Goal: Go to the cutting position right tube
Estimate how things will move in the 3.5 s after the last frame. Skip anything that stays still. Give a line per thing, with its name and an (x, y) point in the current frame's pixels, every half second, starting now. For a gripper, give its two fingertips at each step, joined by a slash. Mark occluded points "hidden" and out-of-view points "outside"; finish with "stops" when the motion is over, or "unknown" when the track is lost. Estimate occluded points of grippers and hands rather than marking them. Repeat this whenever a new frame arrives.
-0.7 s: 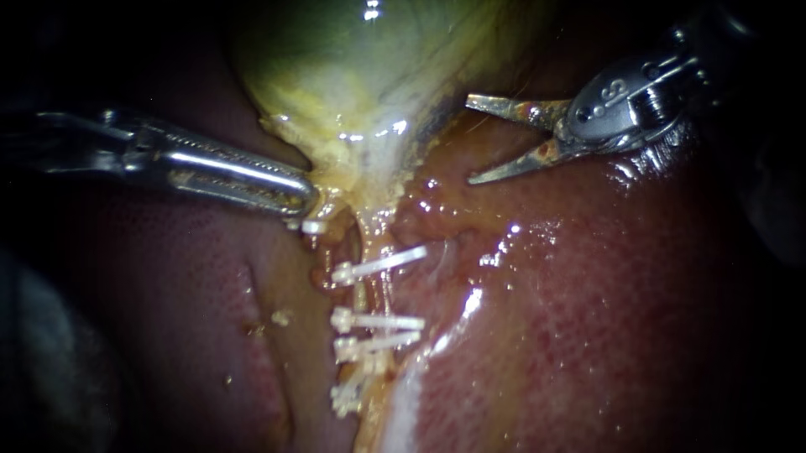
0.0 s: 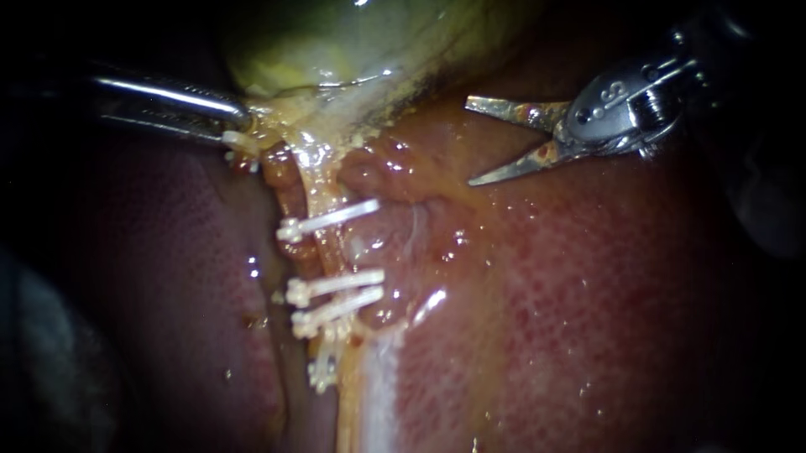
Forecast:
tube with white clips: (335, 277) (336, 278) (336, 279) (336, 279) (333, 280) (322, 281) (313, 284) (307, 289)
right gripper: (466, 102)/(469, 184) (420, 185)/(414, 260) (376, 228)/(367, 299) (341, 245)/(327, 305) (308, 251)/(290, 303) (261, 249)/(249, 299) (226, 253)/(222, 309) (206, 265)/(209, 326)

